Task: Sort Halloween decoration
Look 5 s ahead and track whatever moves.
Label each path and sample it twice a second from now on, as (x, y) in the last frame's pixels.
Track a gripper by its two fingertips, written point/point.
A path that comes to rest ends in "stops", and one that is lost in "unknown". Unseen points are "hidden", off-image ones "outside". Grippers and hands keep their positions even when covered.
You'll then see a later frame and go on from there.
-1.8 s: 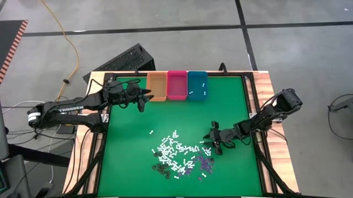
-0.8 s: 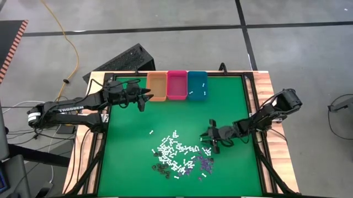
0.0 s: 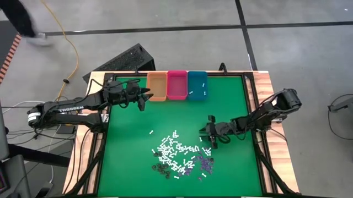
small white toy bone: (201, 139) (201, 140) (201, 140) (201, 140) (201, 140) (201, 139) (201, 138) (197, 137) (194, 136) (191, 136) (188, 135)
robot's left gripper: (150, 90)/(153, 94) (150, 91)/(153, 96) (152, 99)/(154, 104) (151, 90)/(154, 94) (151, 91)/(154, 96) (152, 92)/(154, 97) (151, 92)/(154, 97) (151, 92)/(154, 97) (151, 92)/(154, 97) (151, 93)/(153, 98) (152, 95)/(154, 100)
robot's right gripper: (198, 135)/(198, 129) (195, 139)/(195, 134) (197, 137)/(199, 133) (200, 135)/(203, 130) (197, 139)/(199, 135) (199, 140)/(202, 136) (200, 138)/(203, 135) (201, 138)/(202, 137) (200, 128)/(200, 128) (196, 125)/(197, 123) (184, 139)/(185, 130)

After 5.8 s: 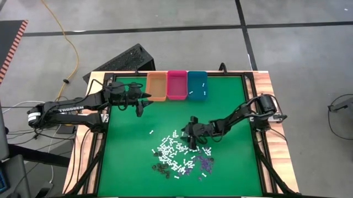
small white toy bone: (183, 134) (184, 133) (183, 132) (178, 127) (178, 127) (178, 126) (179, 126) (180, 122) (181, 116) stops
robot's right gripper: (183, 137)/(184, 129) (185, 134)/(185, 131) (184, 132)/(184, 129) (182, 122)/(183, 119) (177, 128)/(178, 122) (177, 129)/(178, 123) (179, 126)/(180, 126) (180, 115)/(180, 115) (181, 114)/(182, 110) (181, 117)/(183, 111) (185, 115)/(185, 115)

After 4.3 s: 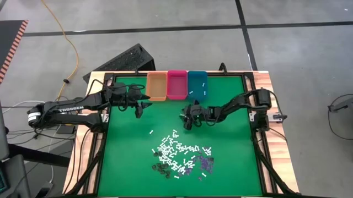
small white toy bone: (181, 115) (181, 115) (183, 114) (184, 112) (184, 112) (184, 111) (184, 111) (184, 110) (186, 107) (187, 103) (190, 98)
robot's right gripper: (180, 115)/(182, 109) (185, 116)/(185, 114) (184, 112)/(184, 112) (188, 98)/(189, 97) (186, 109)/(189, 104) (183, 113)/(186, 106) (184, 113)/(187, 107) (184, 116)/(186, 111) (185, 114)/(185, 113) (184, 110)/(185, 109) (191, 93)/(191, 92)

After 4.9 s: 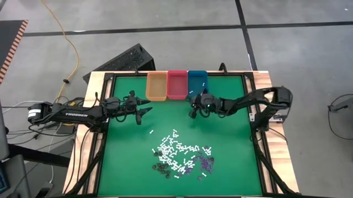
small white toy bone: (189, 101) (196, 87) hidden hidden hidden hidden hidden hidden hidden hidden hidden
robot's right gripper: (188, 96)/(189, 95) (193, 88)/(195, 86) (185, 105)/(188, 99) (178, 124)/(180, 118) (172, 132)/(173, 125) (174, 131)/(176, 125) (176, 124)/(178, 118) (175, 123)/(177, 117) (176, 126)/(178, 121) (178, 125)/(179, 124) (178, 123)/(178, 123)

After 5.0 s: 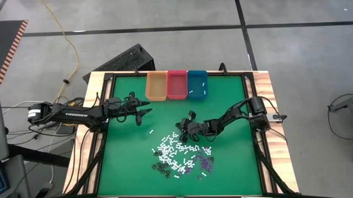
small white toy bone: (178, 125) (179, 125) (183, 132) (184, 135) (184, 135) (184, 135) (183, 134) (183, 134) (183, 133) hidden hidden
robot's right gripper: (178, 123)/(178, 123) (178, 114)/(178, 114) (181, 124)/(182, 120) (184, 135)/(184, 128) (185, 137)/(184, 130) (185, 136)/(184, 129) (183, 138)/(182, 131) (185, 136)/(185, 133) (185, 134)/(184, 133) (183, 124)/(183, 123) (185, 100)/(185, 99)

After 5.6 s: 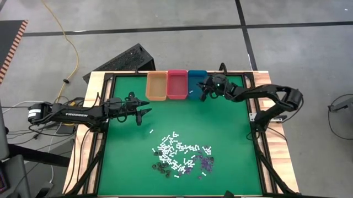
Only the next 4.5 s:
small white toy bone: (191, 147) (191, 147) (191, 147) (191, 147) (191, 147) (188, 136) (186, 125) (184, 116) (183, 109) (182, 103)
small white toy bone: (194, 150) (194, 150) (194, 150) (194, 149) (194, 148) (192, 140) (191, 134) stops
robot's right gripper: (197, 84)/(198, 82) (190, 95)/(193, 88) (196, 134)/(197, 128) (191, 146)/(192, 140) (191, 148)/(191, 143) (188, 135)/(189, 130) (185, 130)/(186, 125) (184, 118)/(185, 113) (183, 112)/(183, 107) (183, 108)/(184, 103)

